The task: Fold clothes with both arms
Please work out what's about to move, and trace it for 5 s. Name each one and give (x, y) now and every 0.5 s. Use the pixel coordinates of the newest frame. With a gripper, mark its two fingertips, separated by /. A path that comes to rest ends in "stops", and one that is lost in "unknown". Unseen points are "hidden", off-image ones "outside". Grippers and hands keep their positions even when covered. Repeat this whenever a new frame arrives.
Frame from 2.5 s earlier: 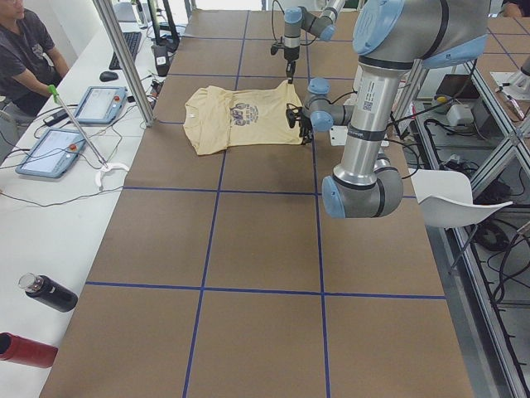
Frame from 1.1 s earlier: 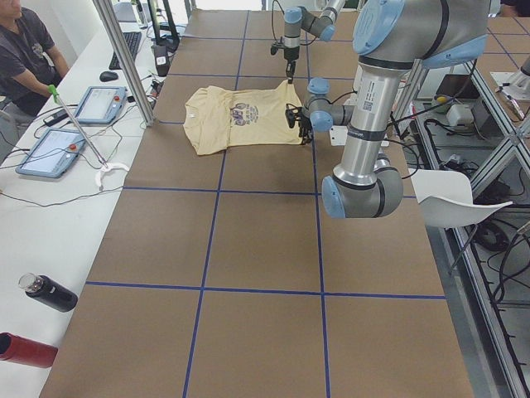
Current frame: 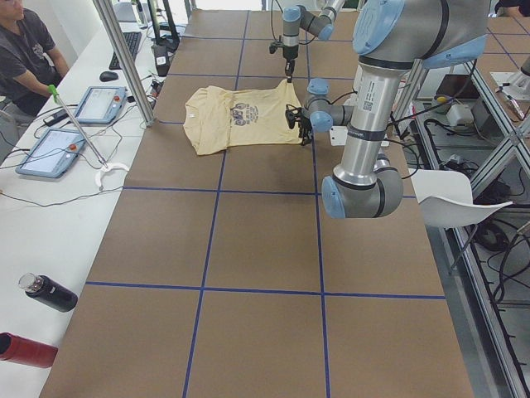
yellow printed T-shirt: (242, 118) (242, 118) (242, 118) (242, 118) (242, 118) (243, 118) (245, 118) (246, 118) (251, 118) stops
robot's left gripper: (303, 145)/(300, 138) (303, 145)/(301, 138) (303, 144)/(301, 138) (303, 144)/(301, 138) (303, 143)/(301, 138) (302, 140)/(302, 140) (300, 129)/(300, 129) (305, 129)/(305, 129) (315, 127)/(315, 126) (321, 127)/(321, 127) (303, 118)/(303, 117)
robot's right gripper: (290, 83)/(290, 83) (289, 83)/(289, 83) (289, 83)/(289, 83) (289, 83)/(289, 83) (289, 83)/(289, 83) (289, 83)/(289, 83) (289, 83)/(289, 83) (294, 81)/(294, 81) (312, 83)/(313, 82) (320, 79)/(320, 79) (297, 75)/(297, 75)

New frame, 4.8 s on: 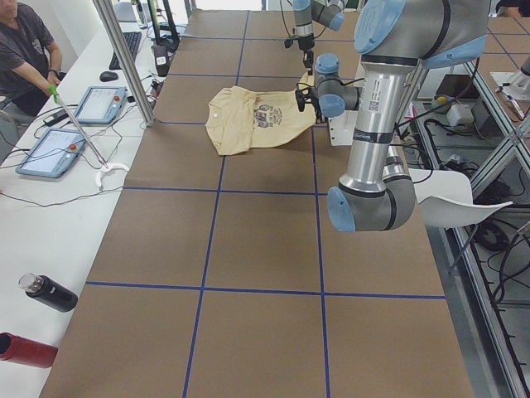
yellow printed T-shirt: (258, 119) (250, 119) (242, 119) (240, 120) (238, 121) stops
robot's left gripper: (317, 123)/(317, 122) (287, 118)/(286, 117) (259, 122)/(258, 122) (247, 122)/(247, 121) (235, 122)/(235, 122) (222, 134)/(222, 133) (218, 142)/(218, 142) (219, 136)/(218, 136) (213, 136)/(213, 136) (204, 137)/(204, 137) (204, 138)/(204, 137)
robot's right gripper: (311, 76)/(311, 76) (282, 73)/(282, 73) (255, 71)/(256, 71) (246, 69)/(246, 69) (238, 68)/(239, 68) (229, 77)/(229, 77) (226, 90)/(226, 90) (225, 92)/(226, 92) (221, 87)/(222, 87) stops

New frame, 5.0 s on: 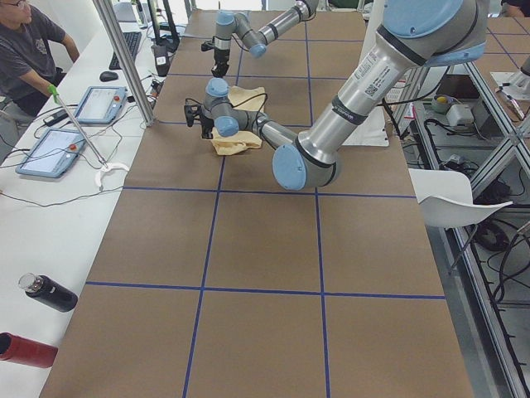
robot's left gripper: (204, 138)/(204, 137) (204, 136)/(204, 135) (204, 136)/(204, 134) (204, 142)/(201, 126) (206, 134)/(204, 116) (212, 124)/(210, 107) (215, 126)/(213, 109) (215, 128)/(213, 110) (216, 131)/(214, 113) stops
robot's right gripper: (219, 85)/(219, 85) (218, 86)/(219, 86) (219, 88)/(219, 88) (214, 88)/(220, 84) (217, 82)/(225, 77) (239, 83)/(245, 79) (252, 91)/(258, 86) (257, 95)/(262, 89) (258, 96)/(263, 91) (259, 95)/(260, 94) (263, 92)/(263, 92)

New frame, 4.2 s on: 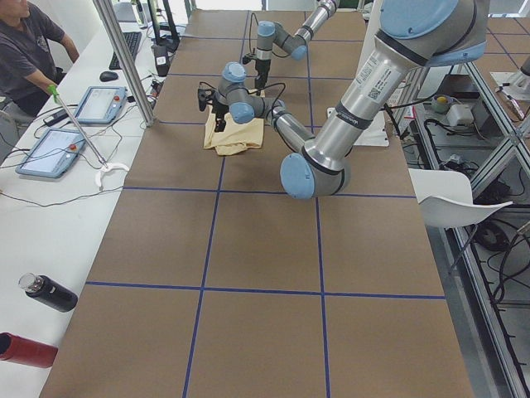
yellow printed T-shirt: (234, 121) (236, 121) (238, 122) (248, 122) (266, 123) (272, 124) (275, 125) (279, 126) stops
robot's left gripper: (216, 131)/(214, 114) (216, 132)/(213, 115) (216, 132)/(214, 115) (216, 134)/(214, 117) (217, 134)/(214, 117) (218, 131)/(216, 113) (219, 131)/(217, 113) (227, 131)/(225, 113) (246, 134)/(243, 116) (250, 142)/(248, 124) (250, 150)/(249, 132)
robot's right gripper: (258, 96)/(262, 93) (260, 94)/(260, 94) (266, 92)/(266, 92) (285, 99)/(285, 99) (311, 110)/(311, 110) (323, 118)/(324, 118) (316, 117)/(319, 114) (286, 103)/(292, 100) (256, 88)/(264, 86) (248, 86)/(256, 84) (247, 85)/(255, 83)

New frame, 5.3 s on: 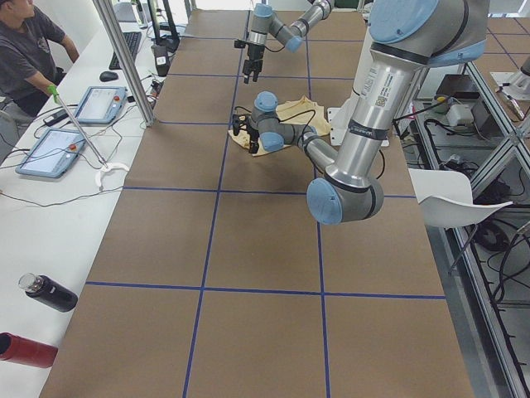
yellow printed T-shirt: (280, 126) (280, 126) (280, 126) (280, 126) (280, 126) (280, 126) (280, 126) (279, 125) (278, 125) (272, 127) (267, 129)
robot's left gripper: (250, 152)/(249, 135) (251, 154)/(249, 137) (251, 157)/(249, 142) (252, 156)/(251, 145) (252, 157)/(251, 146) (252, 155)/(251, 146) (252, 151)/(252, 150) (251, 149)/(251, 149) (238, 147)/(238, 147) (224, 138)/(224, 138) (216, 131)/(216, 130)

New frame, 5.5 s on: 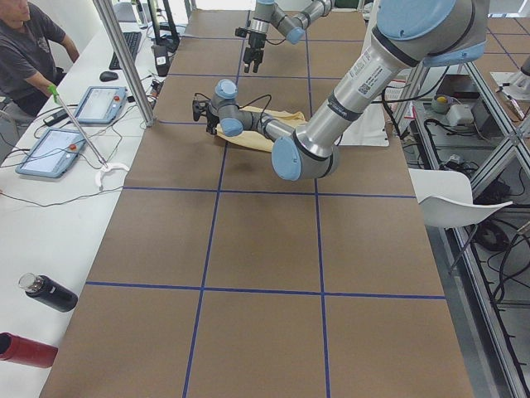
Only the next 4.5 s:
yellow printed T-shirt: (262, 130) (252, 132) (243, 135) (237, 136) stops
robot's left gripper: (208, 131)/(208, 131) (199, 138)/(199, 138) (187, 147)/(187, 147) (187, 159)/(187, 144) (194, 163)/(195, 144) (203, 159)/(203, 140) (205, 157)/(206, 137) stops
robot's right gripper: (246, 74)/(254, 74) (247, 73)/(254, 73) (247, 74)/(255, 73) (248, 76)/(255, 75) (250, 88)/(255, 83) (251, 107)/(251, 98) (261, 119)/(259, 108) (266, 121)/(263, 109) (269, 123)/(266, 111) (271, 123)/(268, 110)

